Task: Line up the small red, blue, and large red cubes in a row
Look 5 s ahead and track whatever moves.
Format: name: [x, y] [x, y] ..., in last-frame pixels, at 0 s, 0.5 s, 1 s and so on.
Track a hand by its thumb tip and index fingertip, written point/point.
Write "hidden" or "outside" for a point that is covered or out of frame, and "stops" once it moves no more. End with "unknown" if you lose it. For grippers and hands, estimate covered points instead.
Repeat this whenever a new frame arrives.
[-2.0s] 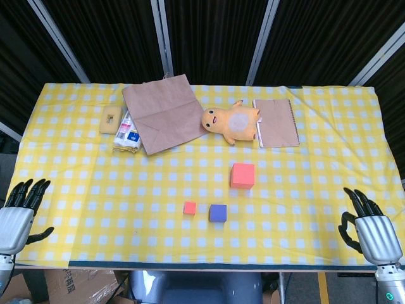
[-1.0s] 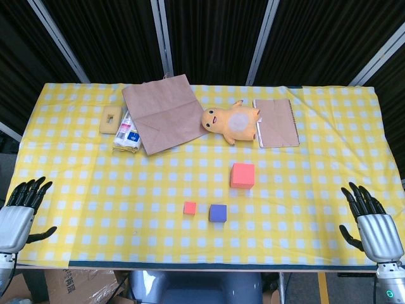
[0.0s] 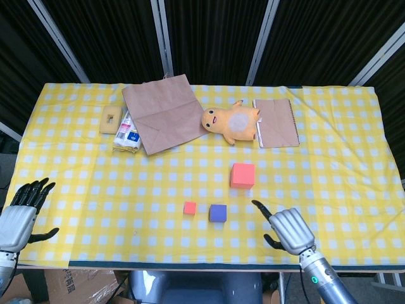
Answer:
blue cube: [218, 213] [218, 213] [218, 213] [218, 213] [218, 215] [212, 201] [211, 182] [218, 175] stops
right hand: [265, 235]/[252, 201] [226, 249]/[213, 218] [218, 237]/[208, 205] [223, 231]/[215, 199] [220, 224]/[217, 205] [214, 211]/[211, 191] [213, 191]/[211, 172] [220, 184]/[219, 165] [223, 184]/[221, 163] [221, 190]/[217, 163] [211, 197]/[205, 166]

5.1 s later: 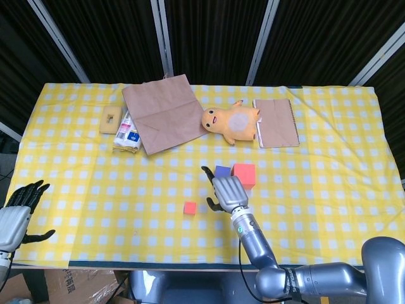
small red cube: [190, 208] [190, 208] [190, 208] [189, 210] [187, 216] [190, 217] [198, 195] [205, 177] stops
right hand: [208, 198]/[202, 167] [201, 217]/[194, 188] [196, 226]/[189, 200] [195, 225]/[190, 202] [191, 228]/[187, 208] [192, 224]/[189, 210] [200, 201]/[198, 188] [206, 184]/[205, 171] [207, 180]/[206, 166] [204, 184]/[203, 165] [199, 196]/[196, 171]

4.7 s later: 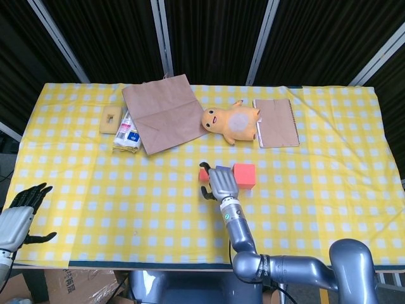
small red cube: [204, 175] [204, 175] [204, 175] [208, 174] [211, 175] [212, 175] [213, 175] [217, 175] [219, 175] stops
blue cube: [222, 175] [222, 175] [221, 175] [223, 175] [225, 175] [226, 175] [227, 175] [230, 175] [233, 175] stops
large red cube: [243, 176] [243, 176] [243, 176] [243, 176] [244, 176] [245, 176] [245, 176] [248, 176] [252, 176] stops
right hand: [202, 187]/[201, 165] [197, 202]/[194, 176] [195, 205]/[191, 177] [199, 204]/[198, 176] [204, 204]/[203, 177] [203, 206]/[202, 178] [202, 205]/[202, 177] [206, 200]/[208, 173] [207, 202]/[208, 174] [207, 202]/[206, 173] [236, 203]/[232, 170]

